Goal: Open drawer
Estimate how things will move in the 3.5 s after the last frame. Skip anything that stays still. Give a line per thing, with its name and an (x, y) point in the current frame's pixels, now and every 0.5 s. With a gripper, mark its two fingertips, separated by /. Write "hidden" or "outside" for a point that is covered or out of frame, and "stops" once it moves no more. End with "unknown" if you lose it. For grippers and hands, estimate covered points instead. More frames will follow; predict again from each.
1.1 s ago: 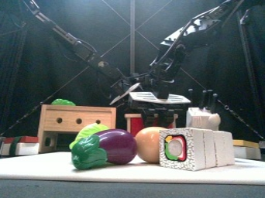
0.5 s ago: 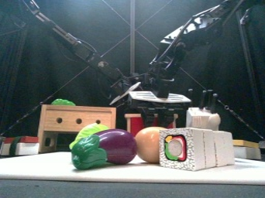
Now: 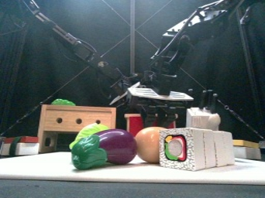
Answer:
right gripper: (154, 135)/(159, 136) (153, 135)/(159, 136) (152, 136)/(159, 137) (151, 136)/(162, 137) (147, 136)/(169, 138) (143, 135)/(172, 139) (142, 134)/(167, 138) (141, 133)/(162, 137)

